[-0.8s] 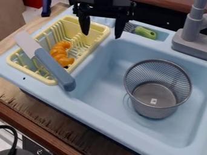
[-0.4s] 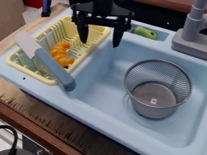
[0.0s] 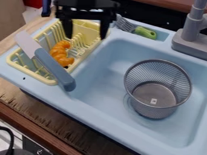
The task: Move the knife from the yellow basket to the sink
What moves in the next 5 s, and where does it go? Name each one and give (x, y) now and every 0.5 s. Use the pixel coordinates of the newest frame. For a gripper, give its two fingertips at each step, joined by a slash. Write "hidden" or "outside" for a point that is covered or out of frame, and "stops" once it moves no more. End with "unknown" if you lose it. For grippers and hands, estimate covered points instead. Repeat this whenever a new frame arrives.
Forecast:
toy knife with blue handle: (46, 61) (46, 61) (46, 61) (46, 61) (47, 60) (51, 61) (73, 72) (103, 84) (125, 92) (141, 107) (152, 116)
black robot gripper: (70, 39)/(102, 39) (58, 50)/(89, 47) (46, 62)/(77, 54) (34, 74)/(64, 62) (38, 73)/(61, 63) (49, 72)/(63, 63) (74, 85)/(86, 74) (106, 99)/(115, 86) (129, 108)/(136, 93) (145, 124)/(152, 108) (155, 133)/(161, 117)

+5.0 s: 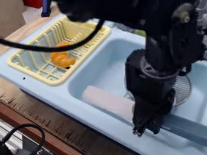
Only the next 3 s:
toy knife with blue handle: (152, 116) (149, 117) (147, 117) stops
metal mesh strainer bowl: (157, 88) (157, 84) (155, 81) stops
black robot gripper: (155, 133)/(161, 117) (155, 136)/(160, 119) (154, 137)/(163, 116) (143, 142)/(166, 115) (117, 120)/(145, 96) (91, 89)/(124, 75) (75, 58)/(109, 57)

